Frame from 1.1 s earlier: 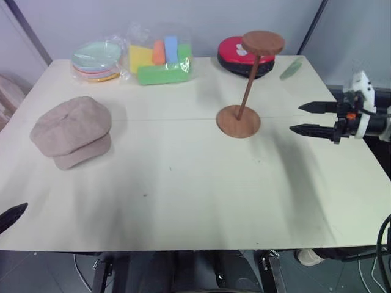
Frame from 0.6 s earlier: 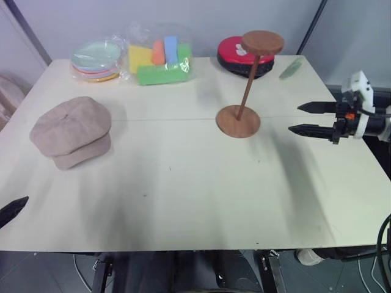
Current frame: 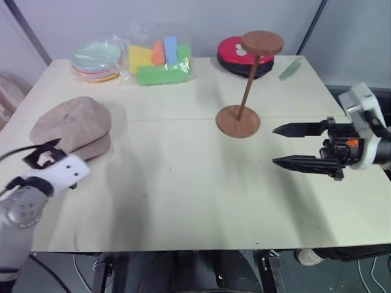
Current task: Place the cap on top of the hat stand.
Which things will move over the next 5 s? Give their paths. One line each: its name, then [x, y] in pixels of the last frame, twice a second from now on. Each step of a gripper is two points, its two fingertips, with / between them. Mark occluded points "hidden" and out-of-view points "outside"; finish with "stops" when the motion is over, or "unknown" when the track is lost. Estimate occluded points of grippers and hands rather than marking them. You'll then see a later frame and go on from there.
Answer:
beige newsboy cap: [73, 131] [73, 131] [113, 74] [164, 2] [280, 43] [268, 68] [261, 68] [261, 68] [267, 62] [264, 62] [254, 66]
left gripper: [61, 139]/[62, 162] [72, 136]/[71, 154] [106, 75]/[105, 86] [148, 1]/[147, 9] [252, 44]/[248, 50] [251, 60]/[244, 89] [196, 85]/[203, 118] [158, 95]/[166, 117] [158, 88]/[168, 110] stops
right gripper: [272, 131]/[272, 161] [274, 123]/[269, 151] [304, 111]/[292, 137] [342, 98]/[321, 122] [371, 113]/[343, 134] [357, 110]/[329, 129] [302, 116]/[274, 141] [249, 89]/[232, 117] [241, 95]/[239, 103] [259, 91]/[257, 100] [266, 95]/[262, 107]

